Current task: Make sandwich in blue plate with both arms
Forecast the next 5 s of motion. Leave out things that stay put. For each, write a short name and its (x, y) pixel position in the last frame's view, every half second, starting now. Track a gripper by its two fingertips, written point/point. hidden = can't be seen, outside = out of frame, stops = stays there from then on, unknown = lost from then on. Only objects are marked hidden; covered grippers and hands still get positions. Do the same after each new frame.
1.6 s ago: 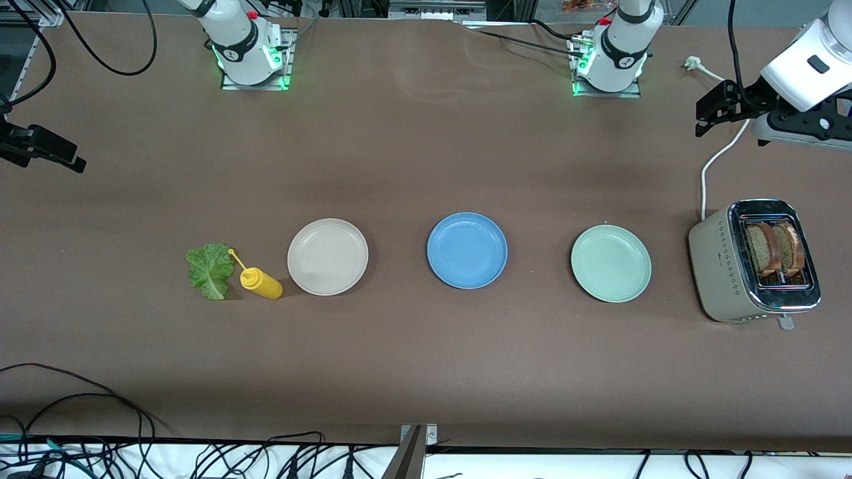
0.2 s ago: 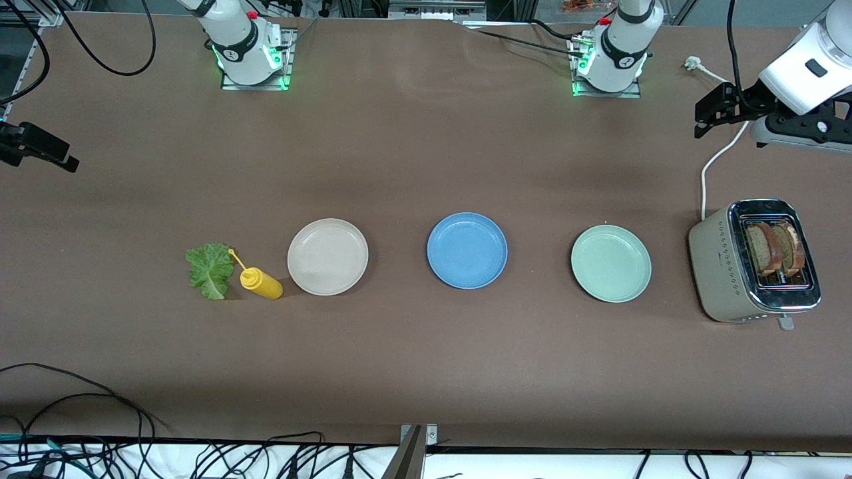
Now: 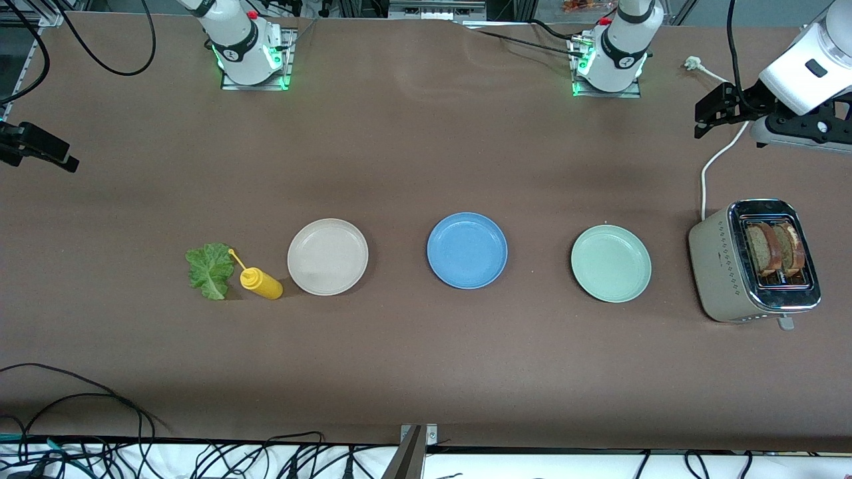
robot's left gripper: (699, 132)/(756, 141) (700, 132)/(757, 141) (699, 134)/(756, 143) (699, 134)/(756, 143) (699, 134)/(756, 143) (700, 134)/(757, 143) (701, 134)/(758, 143) (706, 135)/(763, 143) (736, 159)/(790, 161) (766, 210)/(821, 207) (759, 234)/(809, 230)

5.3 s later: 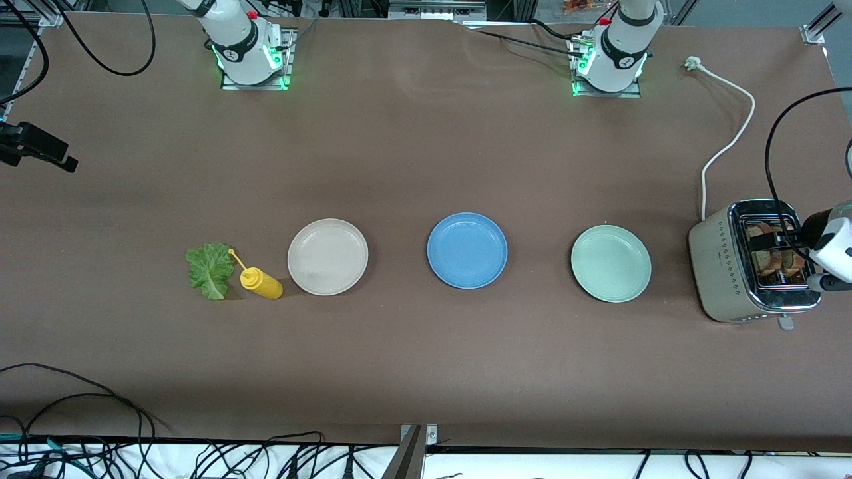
slice of bread: (762, 249) (762, 249) (762, 247) (758, 245) (738, 242) (718, 239) (683, 232) (613, 215) (553, 208) (503, 212) (475, 223)
robot's left gripper: (752, 245)/(799, 242) (749, 249)/(783, 246) (761, 247)/(767, 246) (776, 238)/(781, 237) (801, 214)/(806, 214) (762, 218)/(767, 218) (698, 214)/(703, 215) (623, 198)/(628, 200) (569, 195)/(573, 196) (517, 205)/(520, 206) (487, 216)/(489, 217)

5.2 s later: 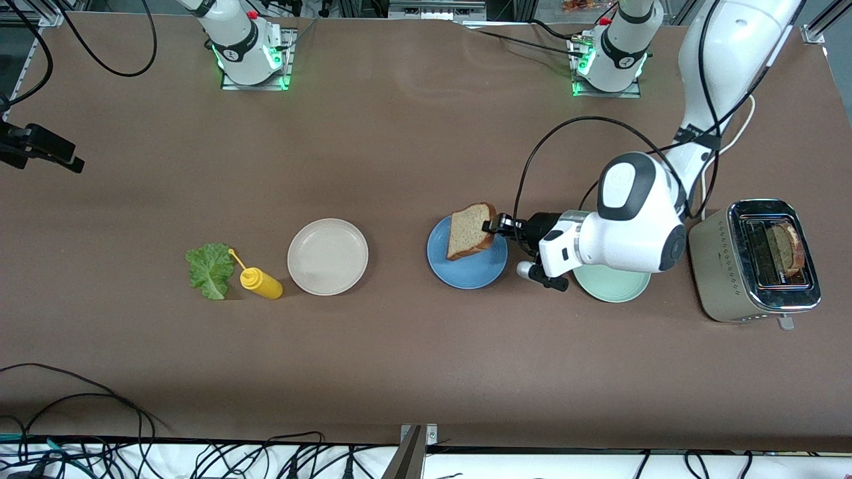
slice of bread: (470, 230) (469, 238) (468, 246) stops
robot's left gripper: (484, 225)/(486, 226) (474, 236)/(476, 238) (476, 235)/(484, 241) (490, 233)/(509, 250) (524, 232)/(551, 252) (585, 235)/(619, 256) (644, 213)/(687, 234) (693, 188)/(742, 208) (695, 176)/(747, 194) (713, 166)/(772, 180) (713, 154)/(771, 167)
robot's right gripper: (26, 163)/(79, 168) (33, 168)/(85, 172) (36, 170)/(88, 174) (36, 170)/(88, 174) (37, 170)/(88, 174) (63, 199)/(111, 202) (93, 243)/(139, 243) (113, 273)/(157, 269) (167, 301)/(206, 295) (180, 304)/(218, 295) (195, 299)/(230, 289)

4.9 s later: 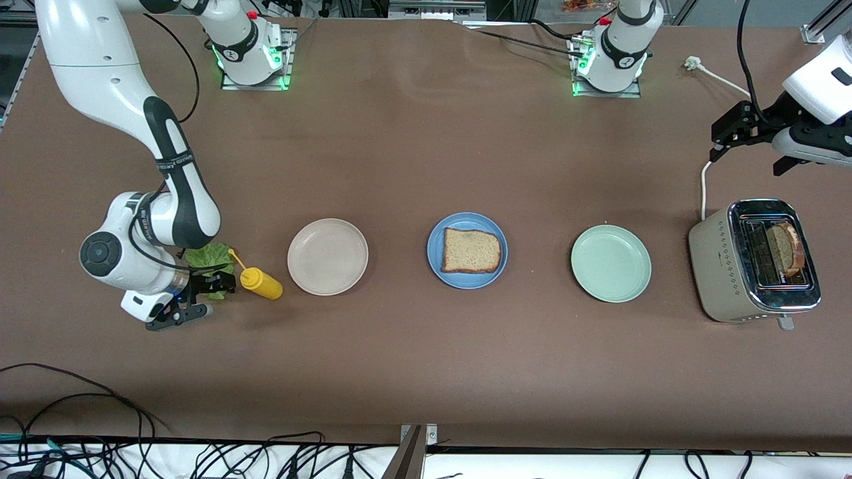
green lettuce leaf: (209, 270) (209, 268) (209, 265) (212, 260) (205, 247) (231, 233) (260, 220) (293, 208) (348, 210) (403, 212) (455, 222)
robot's left gripper: (714, 157)/(772, 170) (713, 145)/(772, 158) (707, 147)/(764, 160) (704, 149)/(761, 161) (695, 151)/(751, 163) (705, 145)/(762, 157) stops
robot's right gripper: (193, 300)/(228, 290) (198, 300)/(230, 288) (207, 297)/(214, 294) (213, 292)/(215, 291) (204, 280)/(205, 280) (192, 257)/(193, 256) (230, 245)/(231, 244) (286, 245)/(287, 245) (343, 246)/(344, 247) (386, 248)/(388, 249) (434, 248)/(435, 249)

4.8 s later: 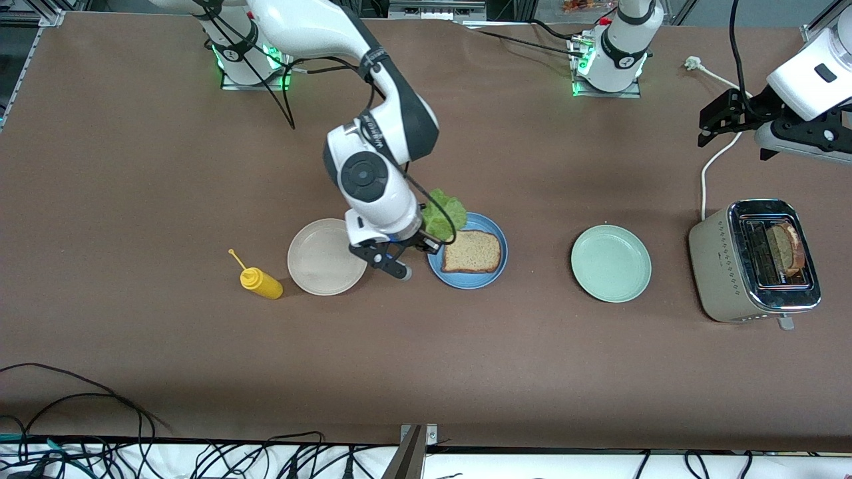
green lettuce leaf: (443, 217) (478, 231) (478, 237) stops
robot's right gripper: (420, 247)/(421, 248) (453, 253)/(454, 254) (453, 258)/(454, 259) (451, 262)/(454, 265) (437, 258)/(463, 273) (406, 253)/(442, 267) (329, 251)/(371, 250) (249, 264)/(289, 246) (187, 273)/(219, 241) (163, 285)/(182, 246) (169, 290)/(179, 250)

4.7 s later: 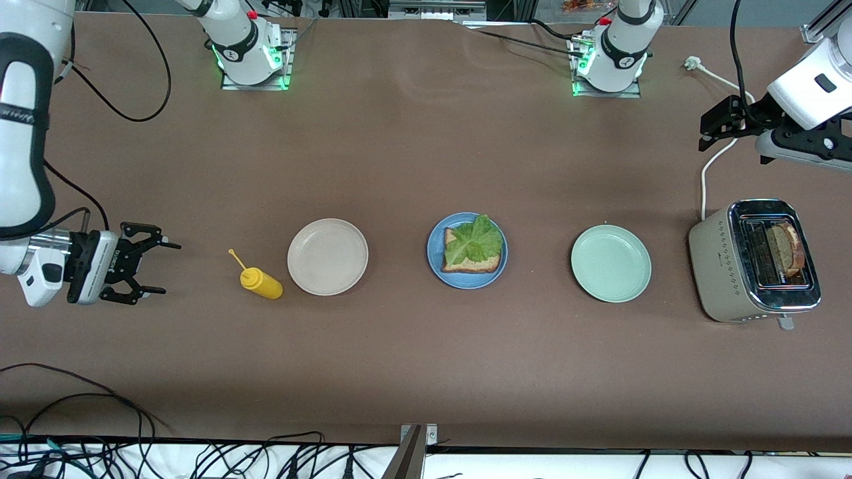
yellow mustard bottle: (260, 281) (260, 281) (260, 281) (260, 281) (260, 281) (260, 281) (261, 290) (267, 294) (276, 293) (313, 284) (347, 265)
robot's right gripper: (164, 289)/(178, 248) (179, 293)/(188, 254) (205, 305)/(214, 268) (237, 305)/(244, 270) (260, 307)/(266, 272) (266, 306)/(271, 278) (271, 300)/(273, 290) (264, 308)/(266, 298) (261, 296)/(265, 286) (293, 281)/(298, 272) (309, 260)/(313, 253)

